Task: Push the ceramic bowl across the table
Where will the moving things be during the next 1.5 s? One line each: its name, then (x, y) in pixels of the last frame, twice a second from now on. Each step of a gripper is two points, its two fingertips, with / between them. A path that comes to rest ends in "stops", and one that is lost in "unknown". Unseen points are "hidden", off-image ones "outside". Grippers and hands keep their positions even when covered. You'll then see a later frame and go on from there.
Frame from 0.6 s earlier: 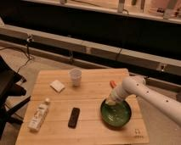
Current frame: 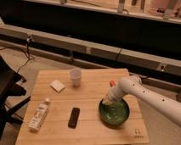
green ceramic bowl: (114, 111) (112, 110) (110, 109) (109, 108)
robot's right gripper: (104, 103)/(104, 101) (101, 103)/(101, 101) (98, 103)/(99, 101) (96, 103)/(96, 101)

